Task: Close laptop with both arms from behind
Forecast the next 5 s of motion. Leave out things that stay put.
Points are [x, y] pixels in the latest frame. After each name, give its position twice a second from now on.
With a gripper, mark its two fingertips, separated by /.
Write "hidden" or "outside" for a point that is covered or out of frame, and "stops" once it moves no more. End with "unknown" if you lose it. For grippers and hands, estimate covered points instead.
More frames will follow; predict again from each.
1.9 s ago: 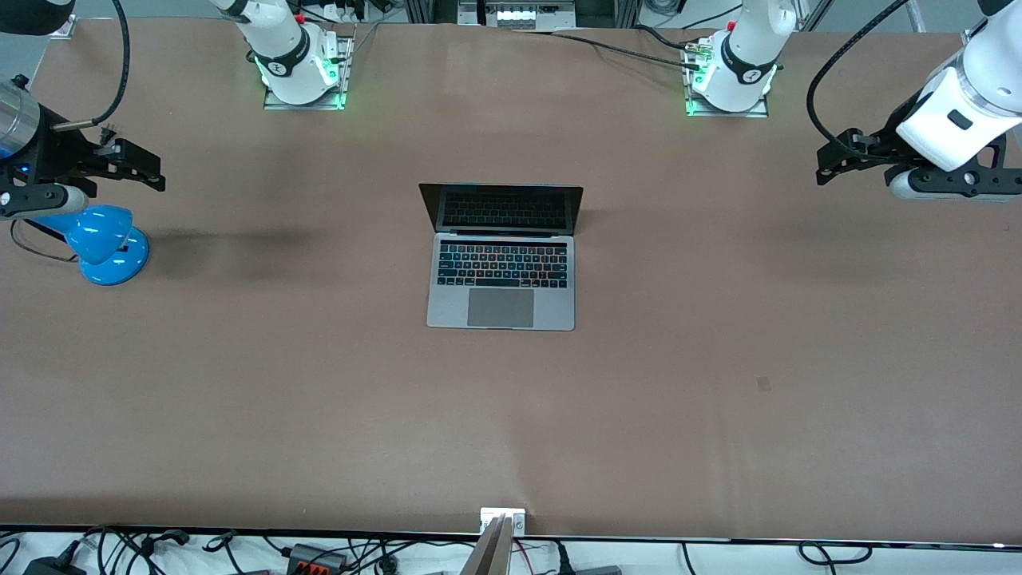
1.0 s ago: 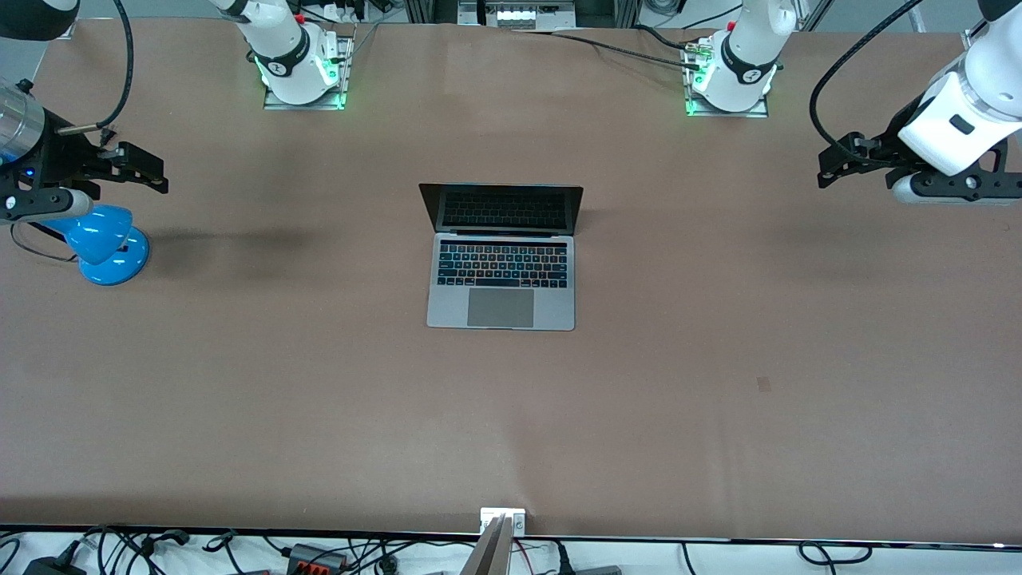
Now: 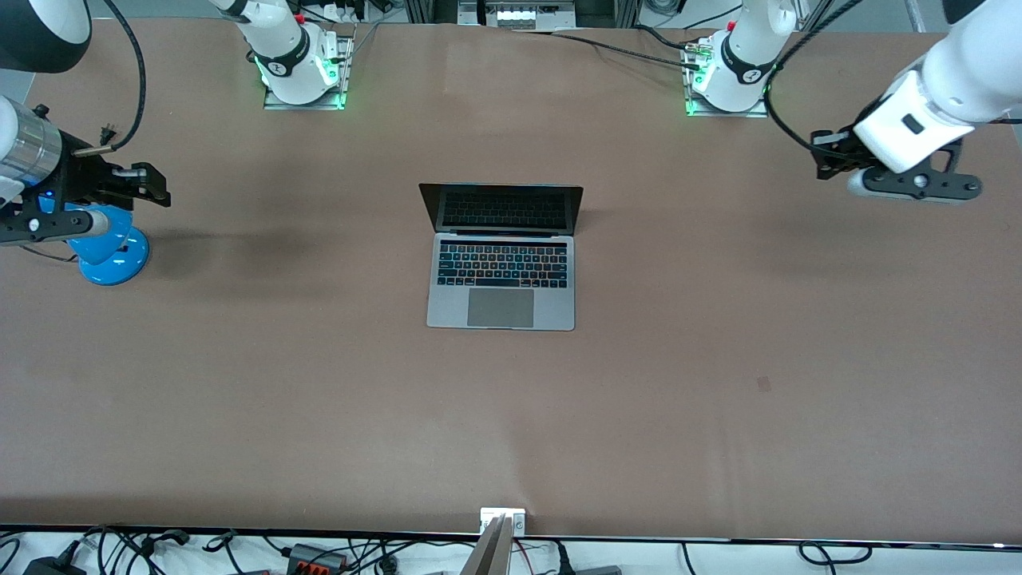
silver laptop: [501, 256] [501, 256] [501, 256] [501, 256] [501, 256] [501, 256] [501, 257] [501, 263] [501, 270] [501, 274] [501, 281]
robot's left gripper: [822, 173]/[822, 173] [792, 168]/[793, 168] [712, 162]/[713, 162] [640, 163]/[641, 163] [596, 174]/[596, 174] [571, 174]/[571, 174] [564, 183]/[564, 183] [562, 199]/[563, 199] [557, 212]/[558, 212] stops
robot's right gripper: [130, 204]/[168, 200] [166, 203]/[167, 203] [219, 193]/[220, 193] [299, 174]/[300, 174] [361, 164]/[362, 164] [406, 160]/[406, 160] [422, 175]/[422, 175] [435, 185]/[435, 185] [438, 198]/[439, 198] [442, 216]/[443, 216] [440, 227]/[441, 227]

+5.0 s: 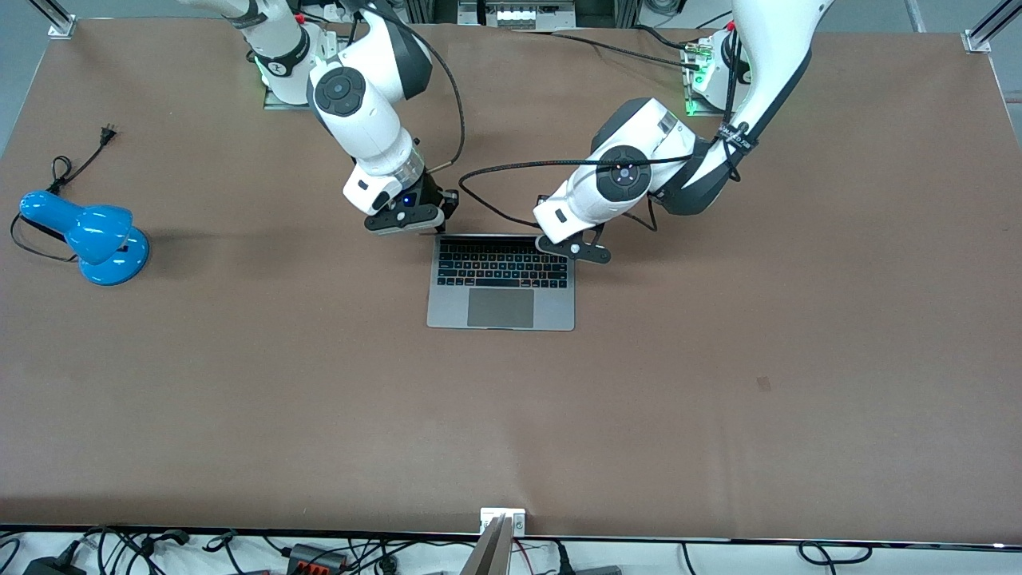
robot's left gripper: [559, 217]/[560, 217] [556, 232]/[557, 232] [556, 251]/[556, 251] [553, 262]/[553, 262] [556, 273]/[557, 273] [555, 282]/[556, 282] [554, 285]/[554, 285] [554, 290]/[554, 290] [553, 291]/[554, 291] [556, 297]/[556, 297] [575, 303]/[575, 303]
robot's right gripper: [440, 229]/[441, 229] [445, 248]/[446, 248] [446, 264]/[447, 264] [448, 280]/[448, 280] [451, 294]/[451, 294] [452, 299]/[452, 298] [452, 302]/[453, 302] [455, 303]/[455, 303] [455, 303]/[455, 303] [452, 303]/[452, 303] [437, 293]/[437, 293]

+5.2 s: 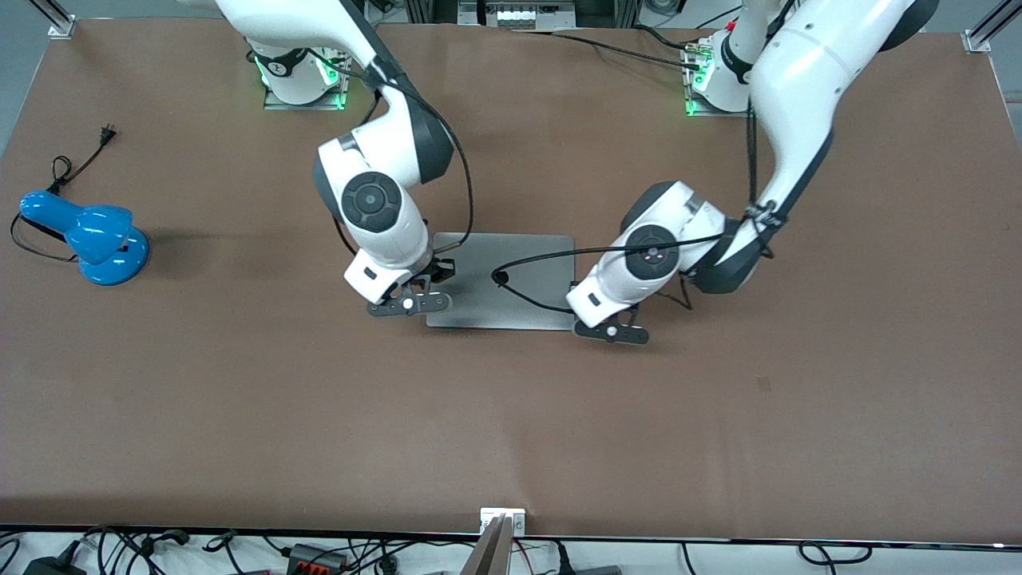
robot's left gripper: [594, 302]/[594, 302] [665, 287]/[665, 287] [740, 263]/[741, 263] [753, 247]/[765, 246] [817, 230]/[871, 234] [844, 212]/[908, 216] [821, 208]/[887, 210] [837, 209]/[903, 211] [838, 194]/[900, 198] [842, 192]/[905, 196] [848, 185]/[912, 185]
robot's right gripper: [424, 285]/[424, 285] [352, 254]/[366, 254] [259, 212]/[314, 217] [142, 195]/[204, 196] [81, 165]/[146, 162] [90, 168]/[154, 167] [107, 183]/[168, 181] stops

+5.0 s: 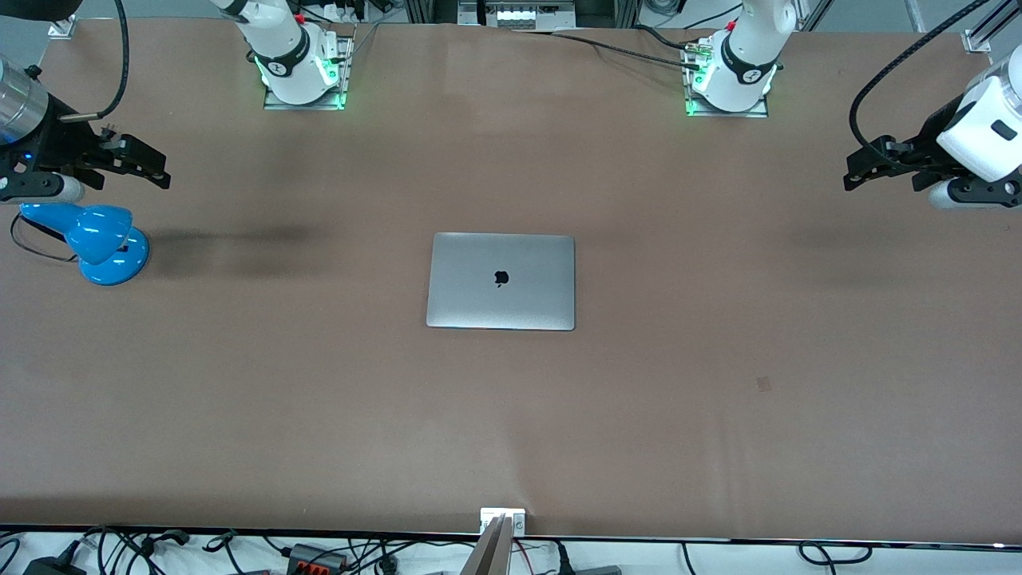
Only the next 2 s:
robot's left gripper: [848, 185]/[911, 185] [853, 185]/[916, 185] [855, 183]/[919, 183] [868, 180]/[932, 179] [867, 180]/[931, 179]

